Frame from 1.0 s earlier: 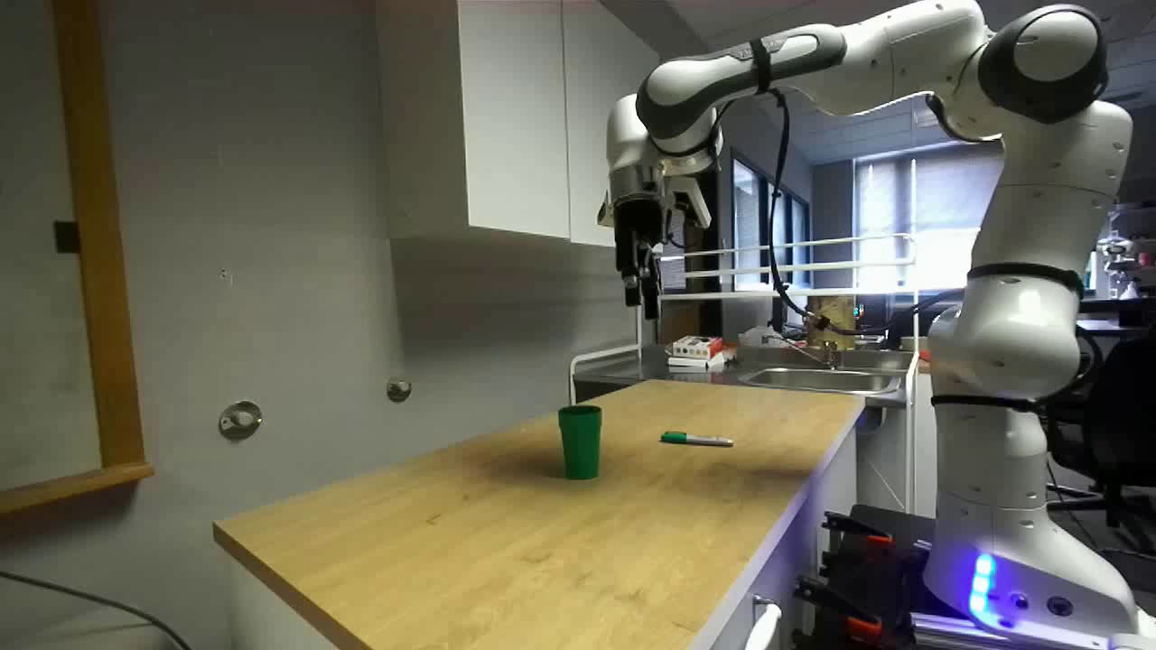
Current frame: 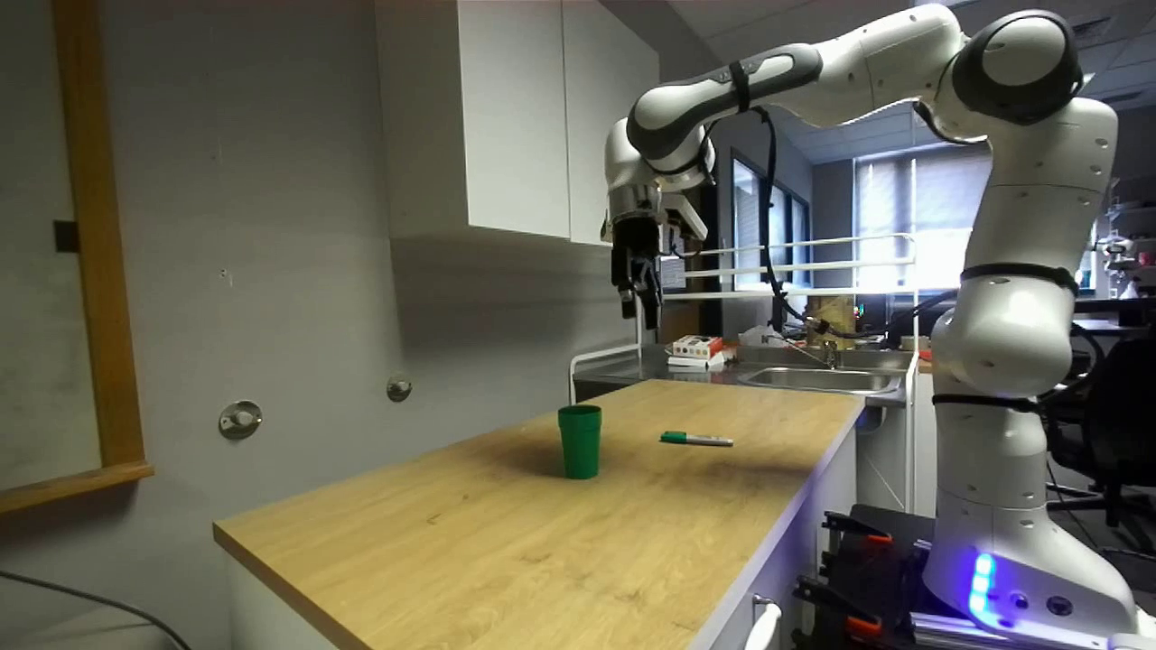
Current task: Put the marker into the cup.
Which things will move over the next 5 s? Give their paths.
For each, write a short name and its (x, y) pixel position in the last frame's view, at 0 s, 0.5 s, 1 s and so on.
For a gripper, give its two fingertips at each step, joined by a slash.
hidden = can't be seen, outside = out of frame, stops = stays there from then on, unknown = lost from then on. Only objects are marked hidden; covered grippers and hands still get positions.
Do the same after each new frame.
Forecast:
green-capped marker: (697, 441) (697, 441) (697, 441) (697, 441) (697, 441) (697, 441) (697, 441) (679, 418) (637, 370) (586, 328) (569, 327)
gripper: (652, 328)/(632, 319) (660, 366)/(635, 360) (684, 393)/(666, 398) (690, 402)/(672, 409) (684, 429)/(664, 436) (698, 441)/(678, 447) (701, 441)/(695, 443) (694, 426)/(688, 428) (640, 372)/(632, 371) (587, 325)/(577, 322) (573, 325)/(562, 322)

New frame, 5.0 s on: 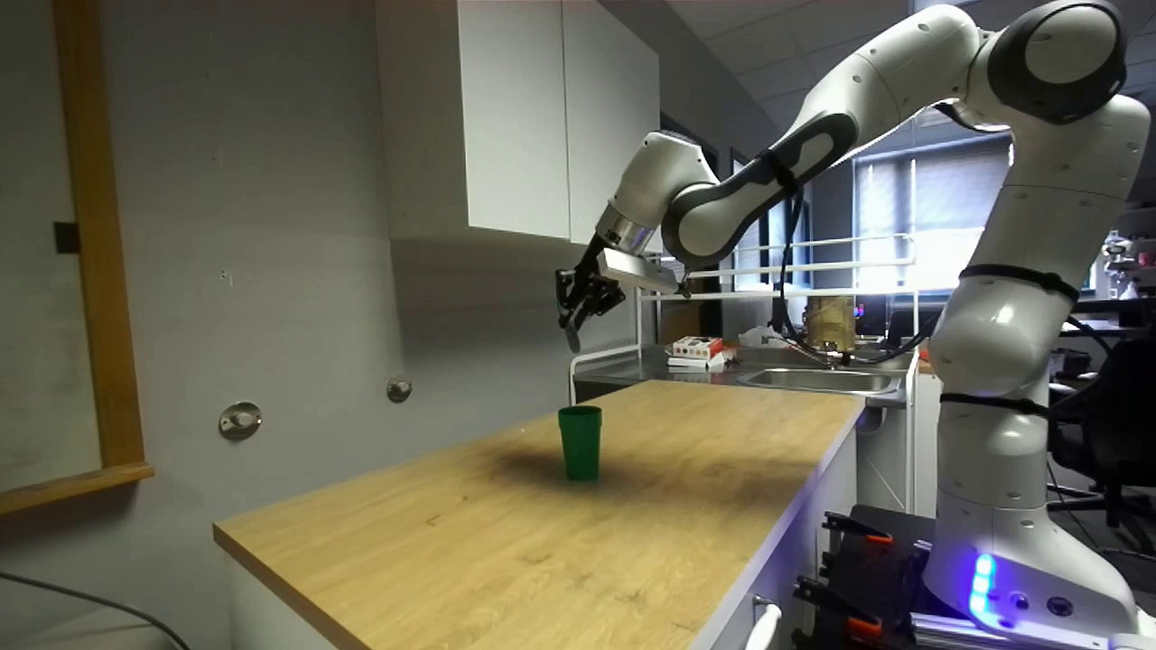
green-capped marker: (569, 327) (566, 343) (578, 367) (573, 372) (568, 377) (565, 379) (565, 379) (571, 384) (577, 389) (580, 399) (583, 426)
gripper: (573, 325)/(562, 322) (570, 338)/(559, 337) (580, 361)/(569, 361) (576, 376)/(565, 377) (567, 367)/(556, 368) (566, 368)/(555, 369) (568, 366)/(557, 368) (572, 365)/(560, 366) (578, 375)/(567, 377) (582, 382)/(570, 384) (593, 374)/(563, 382)

